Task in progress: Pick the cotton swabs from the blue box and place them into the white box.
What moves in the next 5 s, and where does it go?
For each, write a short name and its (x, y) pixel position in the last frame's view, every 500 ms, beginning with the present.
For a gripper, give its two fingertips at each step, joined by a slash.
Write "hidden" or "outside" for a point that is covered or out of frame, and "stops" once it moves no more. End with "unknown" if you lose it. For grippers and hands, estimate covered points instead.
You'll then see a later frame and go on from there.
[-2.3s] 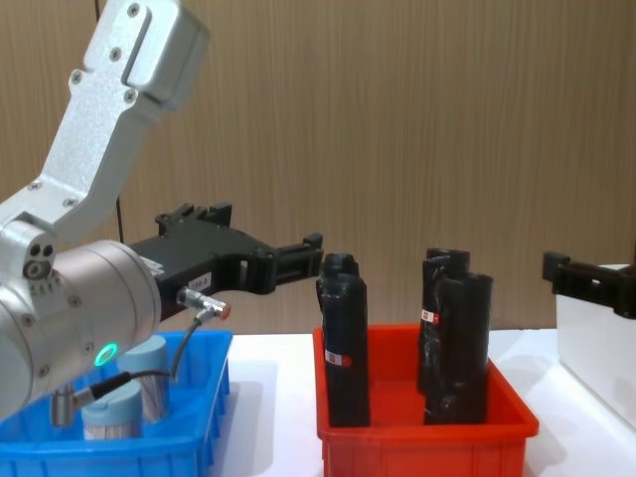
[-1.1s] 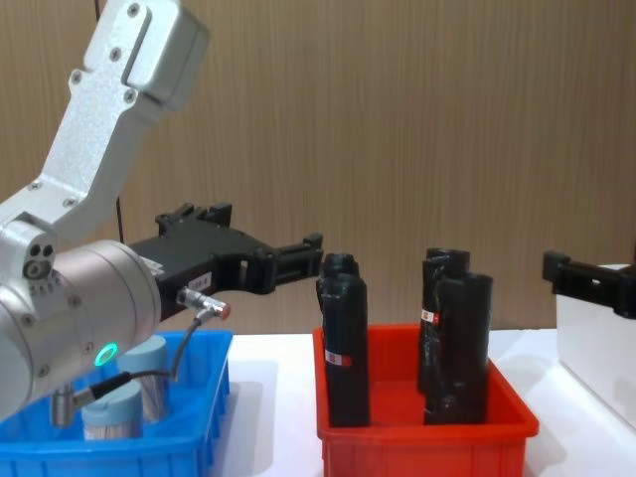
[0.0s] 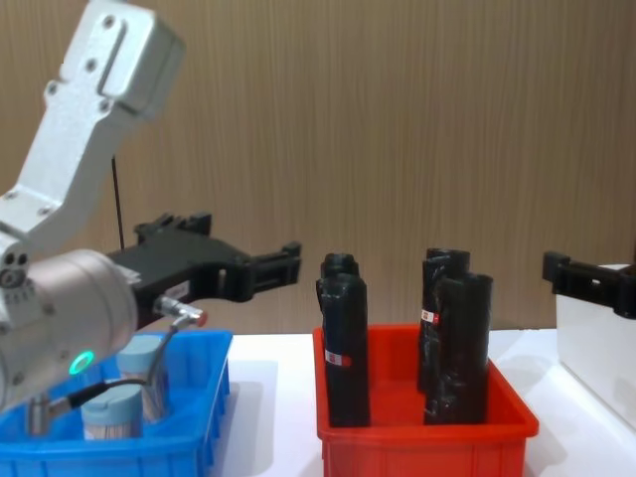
clear swab jar with blue lid: (113, 420) (113, 420) (113, 420) (113, 420) (113, 420) (113, 420) (113, 420) (141, 373) (175, 313) (210, 253) (279, 218)
left gripper: (294, 262)/(204, 228) (231, 299)/(143, 272) (201, 318)/(117, 301) (181, 337)/(99, 329) (170, 359)/(91, 355) (155, 381)/(86, 378) (142, 400)/(92, 397) (166, 354)/(120, 349) (199, 291)/(154, 285) (233, 229)/(187, 221) (299, 188)/(260, 184)

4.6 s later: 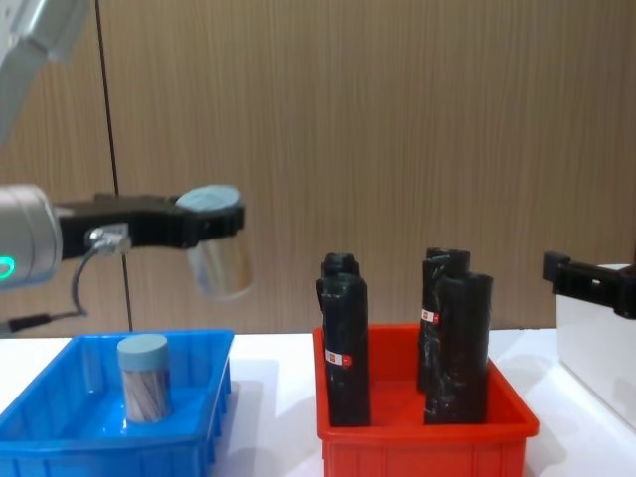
clear swab jar with blue lid: (217, 241) (295, 212) (356, 215) (391, 216) (400, 216) stops
left gripper: (240, 217)/(194, 209) (314, 181)/(276, 178) (376, 182)/(344, 179) (411, 181)/(383, 178) (422, 179)/(395, 177) stops
right gripper: (549, 267)/(634, 243) (549, 267)/(634, 243) (549, 267)/(634, 243) (547, 268)/(634, 244) (528, 270)/(616, 242) (479, 271)/(558, 237) (437, 271)/(511, 242) (409, 265)/(479, 243) (388, 258)/(457, 239) (375, 253)/(438, 236) (370, 248)/(415, 236)

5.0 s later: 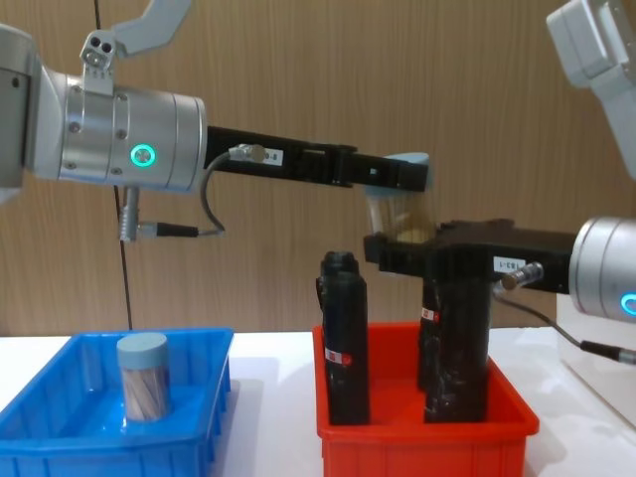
clear swab jar with blue lid: (401, 214) (398, 209) (401, 208) (455, 225) hidden hidden hidden hidden hidden hidden hidden
left gripper: (424, 178)/(397, 176) (429, 179)/(387, 175) stops
right gripper: (370, 248)/(415, 236) (365, 244)/(401, 233) (368, 242)/(400, 232) (421, 258)/(458, 244) outside outside outside outside outside outside outside

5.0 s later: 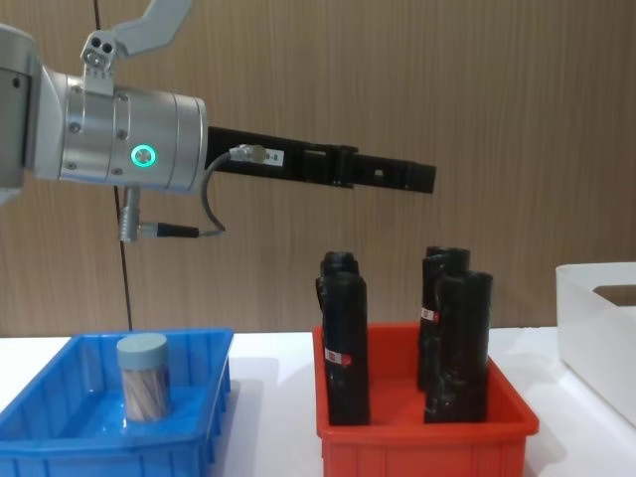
left gripper: (431, 179)/(383, 175) (424, 193)/(371, 184) (399, 225)/(333, 205) (374, 245)/(299, 217) (347, 253)/(266, 220) (327, 254)/(239, 219) (316, 254)/(225, 219) stops
right gripper: outside outside (618, 271)/(634, 251) (575, 270)/(634, 247) (552, 268)/(634, 244) (549, 267)/(634, 243) (545, 272)/(632, 249) (535, 283)/(620, 262) (516, 286)/(593, 267) (487, 284)/(555, 268) (451, 279)/(514, 266)

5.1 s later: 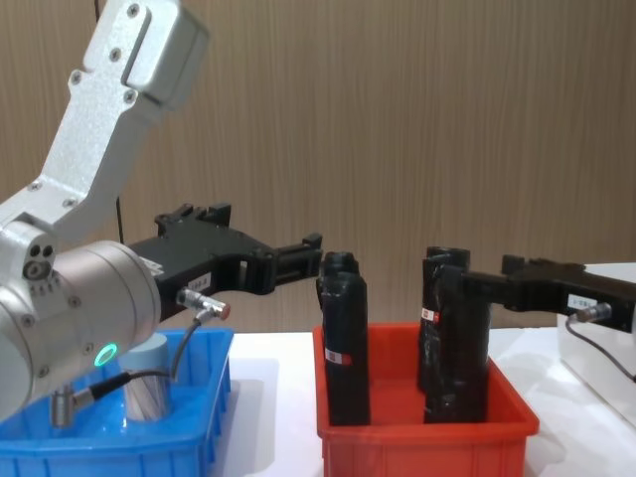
black garbage bag roll: (460, 355) (460, 355) (460, 355) (460, 355) (460, 355) (460, 355) (460, 355) (473, 330) (504, 268) (535, 205) (554, 168)
right gripper: (445, 278)/(508, 265) (439, 276)/(492, 264) (439, 276)/(493, 264) (439, 281)/(492, 269) (439, 286)/(491, 273) (436, 293)/(485, 280) (437, 297)/(475, 286) (453, 272)/(483, 263) (486, 208)/(516, 201) (518, 144)/(550, 138) (538, 105)/(570, 100)

